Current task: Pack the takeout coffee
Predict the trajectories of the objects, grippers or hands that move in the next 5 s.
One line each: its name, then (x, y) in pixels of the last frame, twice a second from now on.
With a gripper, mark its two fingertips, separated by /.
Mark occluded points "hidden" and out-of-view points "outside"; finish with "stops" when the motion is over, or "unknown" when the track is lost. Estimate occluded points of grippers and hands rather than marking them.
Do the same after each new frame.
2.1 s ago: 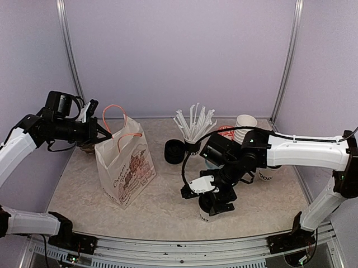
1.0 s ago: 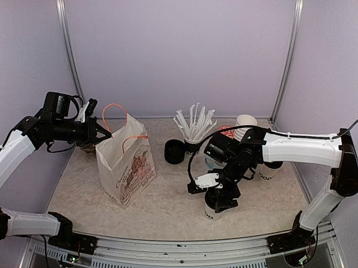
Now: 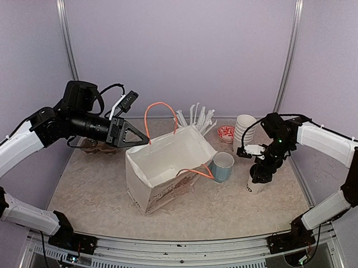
white paper bag with orange handles: (166, 169) (192, 179) (201, 179) stops
brown cardboard cup carrier: (100, 145) (100, 145) (100, 145) (100, 145) (100, 145) (100, 145) (104, 148) (113, 156) (119, 162) stops
robot's left gripper: (148, 141)/(148, 141) (178, 155)/(178, 155) (195, 148)/(195, 148) (169, 131)/(178, 136) (100, 134)/(110, 134) (92, 141)/(95, 141) (94, 149)/(94, 149) (111, 161)/(111, 161) (118, 155)/(125, 156) (116, 155)/(124, 156) (118, 160)/(122, 160)
robot's right gripper: (253, 182)/(256, 162) (255, 161)/(256, 138) (239, 146)/(234, 124) (228, 144)/(224, 122) (226, 139)/(224, 117) (224, 144)/(223, 123) (224, 147)/(223, 127) (224, 149)/(222, 129) stops

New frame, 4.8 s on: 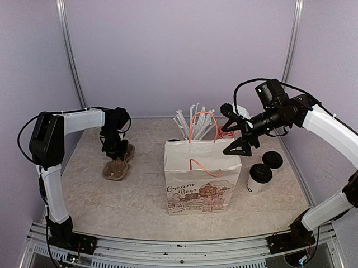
brown cardboard cup carrier: (119, 162) (118, 162) (118, 162) (117, 162) (117, 162) (118, 157) (132, 122) (161, 91) (187, 114) (205, 135) (199, 150)
robot's left gripper: (117, 159)/(123, 160) (118, 159)/(122, 160) (114, 163)/(121, 164) (114, 163)/(121, 163) (114, 160)/(122, 160) (116, 161)/(121, 162) (125, 114)/(131, 114) (155, 79)/(158, 80) (190, 116)/(191, 120) (201, 135)/(202, 140) (194, 153)/(196, 158)
robot's right gripper: (224, 151)/(222, 131) (224, 151)/(222, 131) (224, 151)/(222, 131) (223, 152)/(222, 132) (222, 153)/(221, 133) (222, 153)/(221, 133) (225, 151)/(223, 130) (236, 144)/(235, 122) (240, 141)/(240, 119) (242, 139)/(242, 118) (242, 142)/(242, 121)

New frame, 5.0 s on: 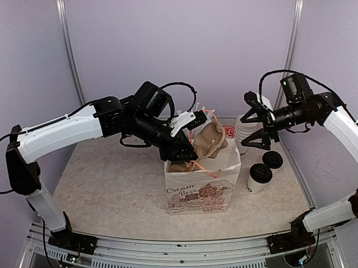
white paper bag with orange handles: (201, 177) (197, 179) (191, 181) (183, 183) (180, 184) (180, 184) (181, 183) (181, 182) (181, 181) (186, 187) (195, 202)
brown cardboard cup carrier: (199, 150) (197, 161) (192, 170) hidden hidden hidden hidden hidden hidden hidden (183, 195)
robot's left gripper: (194, 153)/(196, 158) (194, 165)/(196, 170) (187, 176)/(191, 181) (177, 184)/(182, 188) (177, 187)/(182, 191) (175, 187)/(183, 194) (184, 159)/(195, 167) (178, 131)/(190, 140) (150, 137)/(162, 143) (169, 134)/(170, 134) (192, 178)/(193, 179)
robot's right gripper: (242, 142)/(242, 121) (245, 149)/(244, 126) (246, 156)/(243, 133) (245, 163)/(242, 139) (245, 163)/(241, 140) (244, 163)/(240, 141) (243, 161)/(239, 139) (243, 160)/(239, 139) stops

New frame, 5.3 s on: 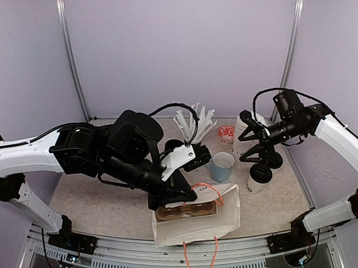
white paper bag with orange handles: (196, 213) (197, 218) (195, 204) (193, 197) (192, 193) (191, 192) (191, 192) (191, 192) (191, 192) (190, 191) (188, 187)
white coffee cup with black lid: (259, 179) (259, 179) (259, 179) (259, 179) (259, 179) (259, 179) (258, 179) (258, 180) (258, 181) (252, 171) (241, 113)
brown cardboard cup carrier: (186, 207) (187, 209) (186, 203) (185, 199) (185, 198) stops
robot's left gripper: (195, 197)/(195, 198) (197, 210)/(198, 211) (193, 176)/(193, 176) (191, 173)/(191, 174) (190, 172)/(190, 173) (189, 171)/(189, 172) (188, 172)/(188, 172) (187, 170)/(188, 171) (187, 170)/(188, 171) (186, 166)/(186, 167) (182, 155)/(182, 155)
robot's right gripper: (241, 158)/(240, 140) (248, 165)/(251, 143) (256, 178)/(257, 158) (260, 173)/(261, 155) (262, 177)/(263, 160) (261, 179)/(261, 163) (259, 180)/(260, 166) (260, 179)/(261, 169) (260, 177)/(261, 173) (257, 166)/(257, 163) (257, 108)/(256, 104)

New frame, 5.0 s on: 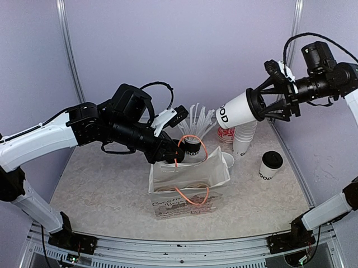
white paper bag with orange handles: (188, 186) (187, 186) (186, 187) (184, 189) (184, 186) (185, 181) (192, 191) (199, 200) (204, 205) stops
white coffee cup with black lid: (241, 108) (223, 140) (198, 158) (194, 169) (199, 180) (202, 183) (210, 192) (217, 196) (219, 196) (217, 196) hidden
brown cardboard cup carrier: (183, 197) hidden hidden (184, 195) (184, 195) (179, 192) (185, 197) (193, 201) (197, 200) stops
robot's left gripper: (182, 154)/(182, 155) (181, 149)/(181, 149) (179, 145)/(179, 146) (182, 149)/(183, 149) (178, 141)/(178, 141) (175, 135)/(180, 140) (154, 106)/(166, 116) (163, 149)/(175, 154) (171, 157)/(181, 162) (175, 166)/(183, 171) (179, 170)/(186, 175)
robot's right gripper: (258, 105)/(257, 101) (244, 140)/(241, 134) (212, 146)/(210, 142) (200, 165)/(197, 160) (204, 173)/(201, 169) (204, 175)/(202, 171) (214, 187)/(212, 182) (223, 191)/(221, 187) (223, 198)/(221, 193) (219, 192)/(218, 188) (220, 195)/(218, 191)

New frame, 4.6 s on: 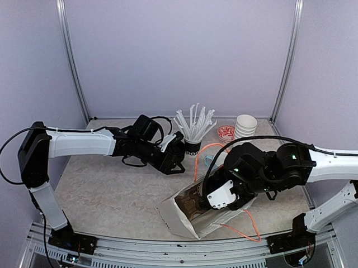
white paper bag with orange handles: (204, 204) (205, 208) (205, 210) (205, 209) (205, 208) (204, 206) (198, 202) (190, 197) (185, 194) (184, 193) (187, 188)
white coffee cup with black lid: (216, 195) hidden hidden hidden hidden hidden hidden (200, 201) hidden hidden hidden
robot's left gripper: (176, 167)/(184, 171) (180, 171)/(186, 175) (179, 175)/(185, 180) (174, 174)/(181, 178) (167, 162)/(175, 166) (167, 165)/(175, 170) (159, 160)/(167, 164) (149, 151)/(156, 155) (139, 133)/(147, 137) (151, 132)/(156, 138) (158, 128)/(164, 132)
robot's right gripper: (219, 191)/(217, 187) (220, 196)/(218, 192) (219, 196)/(217, 192) (218, 195)/(216, 191) (216, 197)/(214, 193) (214, 198)/(212, 194) (207, 200)/(205, 196) (198, 193)/(196, 190) (197, 192)/(195, 189) (196, 192)/(194, 189) (195, 194)/(188, 176)

